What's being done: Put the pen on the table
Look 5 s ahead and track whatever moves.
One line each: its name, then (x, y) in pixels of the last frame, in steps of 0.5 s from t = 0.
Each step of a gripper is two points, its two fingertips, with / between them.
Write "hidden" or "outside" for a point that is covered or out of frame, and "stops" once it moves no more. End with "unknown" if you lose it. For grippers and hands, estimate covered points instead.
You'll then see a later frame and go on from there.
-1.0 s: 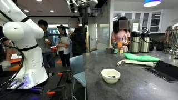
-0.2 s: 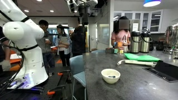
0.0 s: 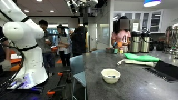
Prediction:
blue pen: (111, 77) (111, 77) (111, 77) (111, 77) (111, 77) (111, 77) (111, 77) (111, 77) (112, 77) (113, 76) (112, 69)
gripper: (87, 32)/(86, 33) (89, 40)/(92, 40) (97, 55)/(104, 52) (102, 66)/(110, 62) (106, 71)/(113, 68) (108, 74)/(114, 72) (109, 75)/(114, 73) (109, 76)/(114, 74) (109, 78)/(111, 77) (110, 77)/(111, 76) (110, 69)/(111, 69)

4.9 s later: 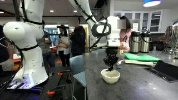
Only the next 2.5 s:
blue pen: (113, 69) (108, 68) (107, 77) (107, 85) (108, 90) (108, 94)
gripper: (110, 71)/(111, 70) (105, 69)/(106, 68) (102, 79)/(103, 78) (102, 86)/(104, 84) (107, 76)/(112, 71) (108, 58)/(111, 54)

